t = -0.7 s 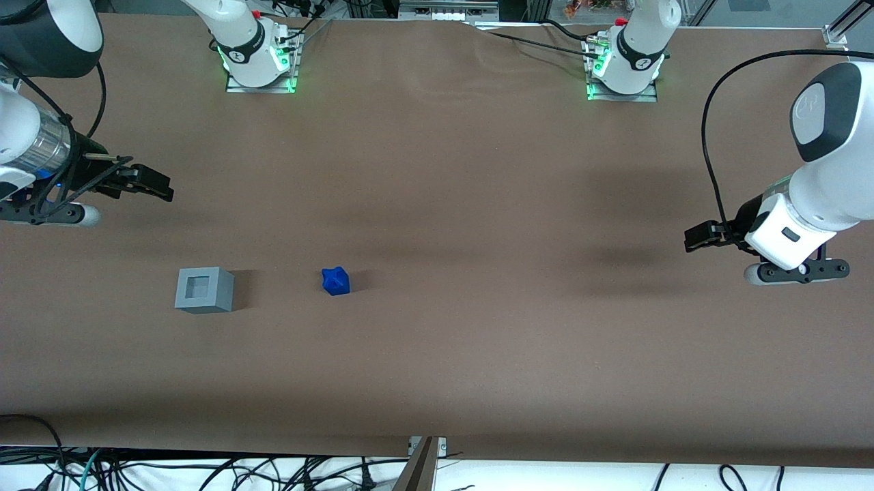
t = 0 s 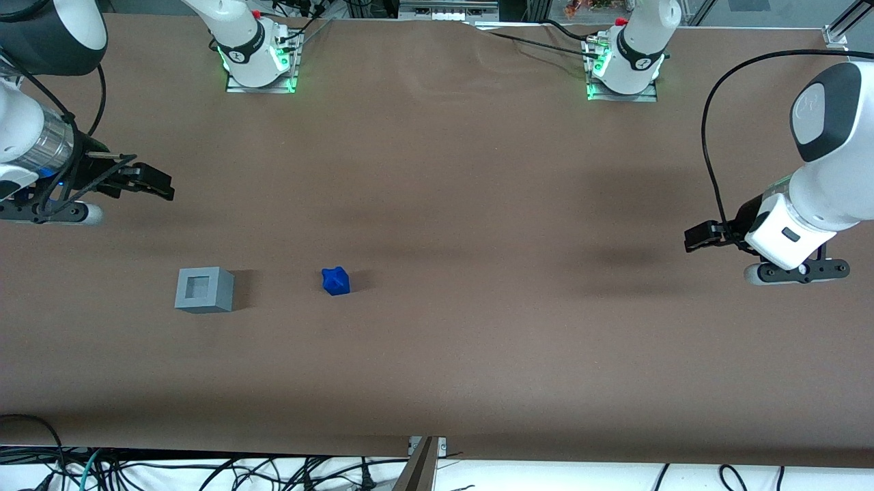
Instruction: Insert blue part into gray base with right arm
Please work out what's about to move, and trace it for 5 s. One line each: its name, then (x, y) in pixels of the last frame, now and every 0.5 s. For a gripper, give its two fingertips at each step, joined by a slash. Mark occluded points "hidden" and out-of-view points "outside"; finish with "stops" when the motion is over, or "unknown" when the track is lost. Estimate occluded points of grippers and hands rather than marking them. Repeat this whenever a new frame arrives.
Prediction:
blue part: (336, 281) (336, 281) (336, 281) (336, 281) (336, 281) (336, 281) (336, 281) (336, 281) (311, 281) (241, 280) (178, 279)
gripper: (121, 193)/(169, 195) (121, 193)/(170, 195) (121, 193)/(170, 195) (128, 194)/(176, 195) (218, 228)/(259, 230) (302, 257)/(339, 258) (318, 274)/(355, 271) (318, 279)/(349, 277) (321, 283)/(340, 282) (247, 282)/(269, 278) (154, 280)/(177, 276)

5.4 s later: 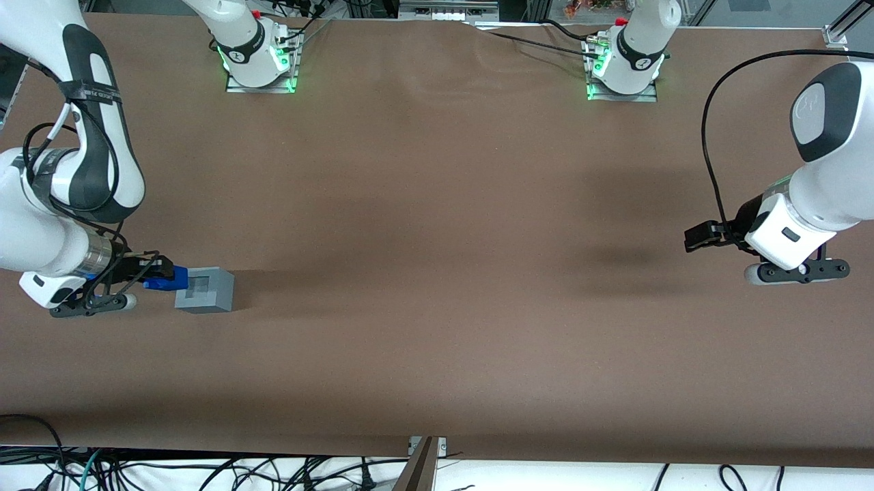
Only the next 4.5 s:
blue part: (168, 278) (177, 285) (182, 285) (186, 285) stops
gripper: (150, 279)/(172, 276) (160, 286)/(181, 284) (164, 286)/(186, 284) (171, 286)/(192, 284) (173, 285)/(194, 283) (176, 286)/(196, 285) (163, 287)/(202, 285) (123, 255)/(167, 254) (85, 184)/(135, 182) (85, 178)/(136, 176)

